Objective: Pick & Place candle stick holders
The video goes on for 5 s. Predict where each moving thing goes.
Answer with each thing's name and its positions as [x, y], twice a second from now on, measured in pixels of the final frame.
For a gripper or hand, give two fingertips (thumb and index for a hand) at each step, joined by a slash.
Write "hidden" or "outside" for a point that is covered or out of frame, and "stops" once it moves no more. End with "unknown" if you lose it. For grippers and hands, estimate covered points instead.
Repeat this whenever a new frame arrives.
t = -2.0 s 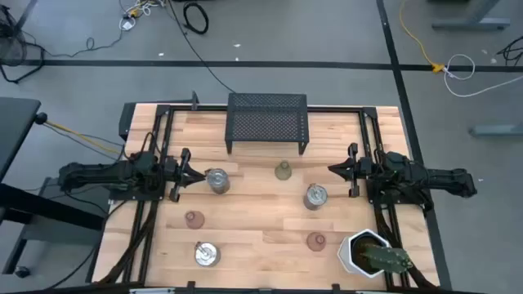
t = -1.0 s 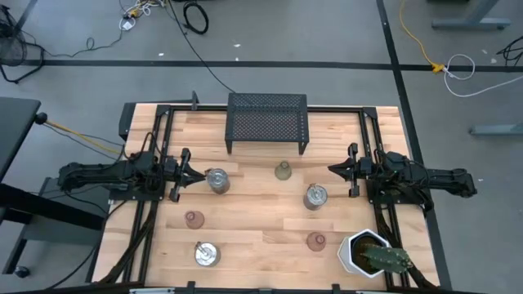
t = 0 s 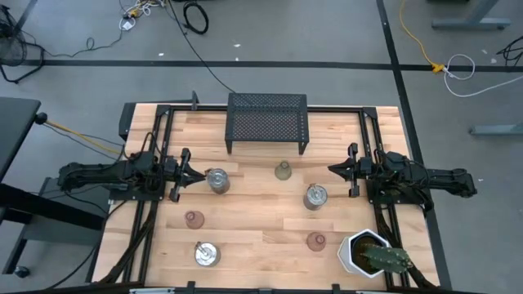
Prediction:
robot's left gripper: [205, 178]/[205, 180] [205, 178]/[205, 180] [205, 178]/[205, 180] [205, 178]/[205, 180] [205, 178]/[205, 180] [205, 178]/[205, 180] [205, 178]/[205, 180] [203, 174]/[202, 176] [196, 167]/[196, 167] [186, 156]/[186, 156] [170, 137]/[170, 137]

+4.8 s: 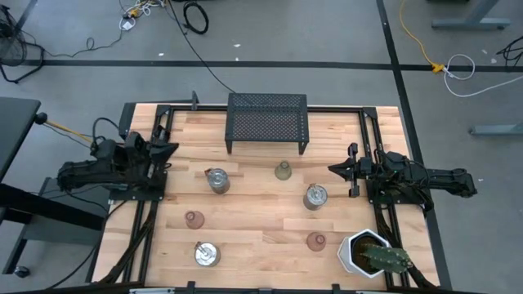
robot's left gripper: [177, 145]/[177, 145] [160, 131]/[160, 131] [168, 121]/[168, 121] [177, 115]/[177, 115] [188, 119]/[188, 119] [201, 131]/[201, 131] [203, 136]/[203, 136] [200, 142]/[200, 142] [196, 147]/[196, 148] [195, 148]/[195, 150] [196, 154]/[196, 156]

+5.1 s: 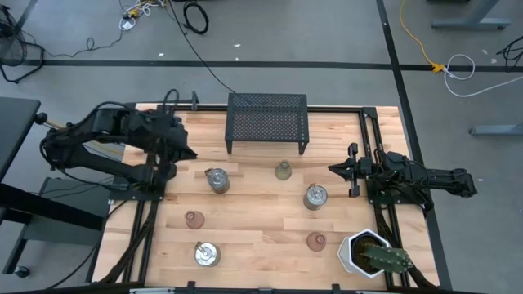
robot's left gripper: [197, 156]/[196, 158] [198, 170]/[198, 171] [196, 178]/[196, 179] [195, 184]/[195, 186] [197, 192]/[198, 194] [202, 188]/[203, 190] [204, 188]/[205, 190] [202, 182]/[207, 193] [202, 184]/[208, 200] [205, 181]/[212, 197] [208, 176]/[215, 193]

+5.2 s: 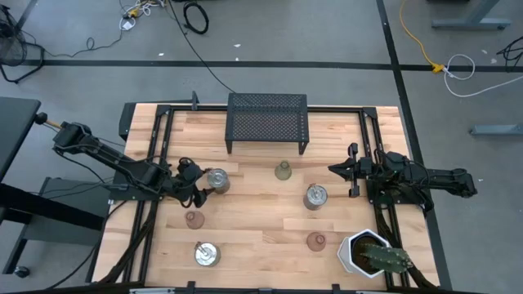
glass jar with silver lid: [218, 180] [218, 180] [218, 180] [219, 181] [221, 182] [222, 183] [221, 182] [222, 181] [224, 181] [227, 181] [234, 169]
robot's left gripper: [208, 173]/[216, 190] [208, 175]/[216, 192] [210, 175]/[218, 191] [212, 172]/[220, 189] [218, 174]/[226, 193] [219, 172]/[227, 190] [218, 172]/[227, 190] [219, 173]/[227, 189] [219, 173]/[227, 189] [224, 172]/[232, 189] [231, 160]/[240, 179]

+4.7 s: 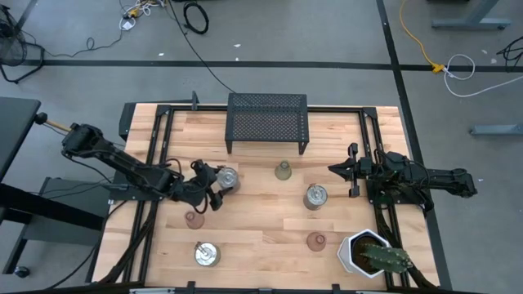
glass jar with silver lid: [228, 180] [239, 162] [241, 146] [242, 130] [243, 116] [244, 115] [246, 116] [251, 110] [259, 104] [259, 97] [262, 87]
robot's left gripper: [225, 171]/[234, 188] [234, 151]/[244, 170] [236, 134]/[247, 153] [238, 120]/[249, 139] [237, 102]/[249, 120] [237, 101]/[248, 119] [241, 107]/[251, 126] [244, 94]/[254, 113] [255, 91]/[264, 110] [255, 89]/[265, 106] [254, 73]/[266, 89]

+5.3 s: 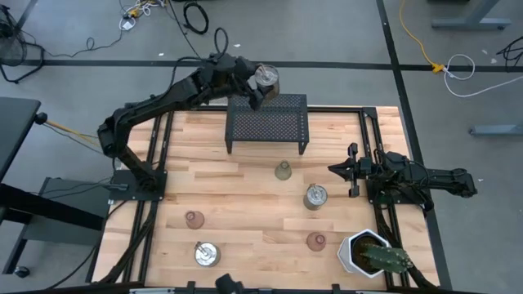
glass jar with silver lid: [266, 82] [268, 84] [267, 84] [267, 83] [267, 81] [267, 79] [269, 82] [269, 88] stops
human hand: outside [235, 292]/[225, 287] [236, 289]/[225, 283] [237, 284]/[227, 278] [239, 279]/[228, 272] [240, 274]/[229, 266] stops
robot's left gripper: [261, 70]/[272, 86] [264, 72]/[273, 89] [261, 72]/[271, 89] [265, 75]/[276, 90] [263, 64]/[275, 78] [261, 64]/[274, 78] [264, 72]/[276, 85] [264, 78]/[276, 90] stops

